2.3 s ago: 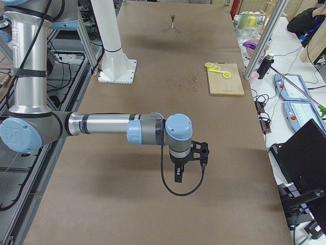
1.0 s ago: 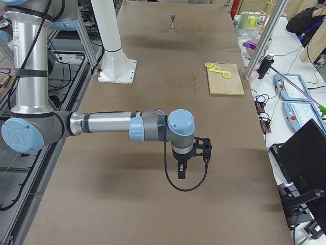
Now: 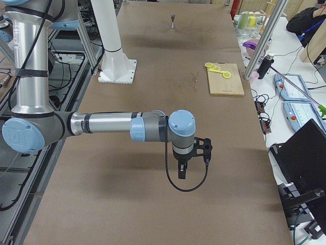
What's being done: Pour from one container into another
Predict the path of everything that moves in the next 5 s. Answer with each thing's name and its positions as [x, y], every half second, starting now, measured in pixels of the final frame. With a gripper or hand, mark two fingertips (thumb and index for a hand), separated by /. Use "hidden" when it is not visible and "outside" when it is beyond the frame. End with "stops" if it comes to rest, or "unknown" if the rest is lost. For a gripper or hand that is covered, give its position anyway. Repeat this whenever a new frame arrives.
robot's left gripper: outside outside outside outside outside outside outside outside outside outside/[177, 4] [179, 5]/[177, 8]
robot's right gripper: [184, 156]/[183, 175] [185, 155]/[184, 174] [184, 155]/[184, 174] [188, 150]/[187, 169] [192, 140]/[194, 158] [194, 130]/[200, 146] [196, 129]/[206, 143] [197, 127]/[209, 139] [194, 121]/[208, 129] [188, 119]/[203, 124] [182, 122]/[197, 126]

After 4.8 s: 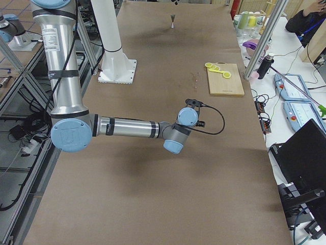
robot's left gripper: [179, 2]/[177, 6] [177, 7]/[175, 10] [178, 4]/[175, 7] [176, 2]/[173, 5] [174, 2]/[171, 5] [174, 3]/[172, 6] [174, 3]/[171, 7] [174, 0]/[173, 5] [173, 3]/[172, 7] [172, 8]/[171, 12] [171, 10]/[170, 15]
robot's right gripper: [184, 121]/[199, 124] [178, 125]/[193, 128] [175, 125]/[189, 127] [181, 123]/[195, 126] [184, 122]/[198, 124] [182, 122]/[195, 123] [179, 121]/[193, 123] [179, 121]/[192, 122] [179, 122]/[190, 123] [182, 121]/[189, 122] [188, 121]/[195, 122]

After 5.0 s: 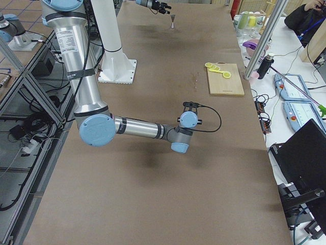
robot's left gripper: [171, 10]/[170, 14] [171, 12]/[170, 17] [171, 15]/[169, 20] [170, 17]/[169, 22] [170, 19]/[169, 24] [172, 18]/[171, 22] [172, 18]/[172, 23] [172, 20]/[172, 24] stops
robot's right gripper: [187, 121]/[194, 122] [197, 116]/[204, 116] [204, 109]/[211, 110] [202, 105]/[210, 106] [201, 100]/[209, 101] [198, 96]/[206, 97] [196, 92]/[204, 93] [195, 90]/[203, 91] stops

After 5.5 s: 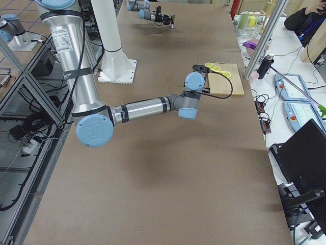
steel jigger: [173, 21] [173, 21] [173, 21] [173, 24] [173, 28] [174, 32] [178, 36] [186, 40] [191, 45] [193, 50] [196, 55]
person's hand: [320, 7]/[324, 4] [320, 7]/[324, 4] [321, 8]/[325, 4] [322, 9]/[325, 5] [323, 10]/[325, 6] [323, 11]/[325, 7] [323, 13]/[325, 9] [324, 14]/[325, 11] stops
robot's left gripper: [174, 21]/[174, 24] [174, 22]/[174, 24] [175, 22]/[175, 23] [175, 22]/[175, 23] [175, 29]/[175, 30] [175, 34]/[175, 35] [179, 38]/[178, 39] [188, 41]/[187, 42] [193, 46]/[193, 48] [196, 50]/[195, 52] [198, 56]/[197, 58]
robot's right gripper: [194, 88]/[202, 90] [194, 88]/[202, 90] [194, 88]/[202, 90] [194, 83]/[201, 85] [188, 76]/[196, 78] [180, 67]/[188, 69] [176, 62]/[184, 64] [177, 63]/[184, 65] [180, 60]/[187, 62] [181, 62]/[188, 63] [182, 62]/[190, 63]

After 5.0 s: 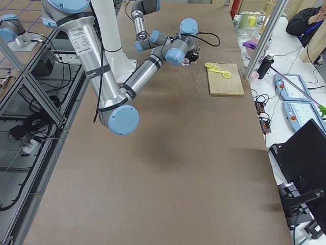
small clear glass cup: [186, 61] [187, 61] [192, 60] [198, 58] [203, 56] stops
robot's right gripper: [182, 62]/[189, 63] [183, 63]/[190, 64] [190, 64]/[197, 64] [195, 60]/[203, 61] [200, 58]/[207, 59] [201, 59]/[208, 59] [198, 58]/[206, 59] [198, 58]/[205, 59] [200, 57]/[208, 58] stops

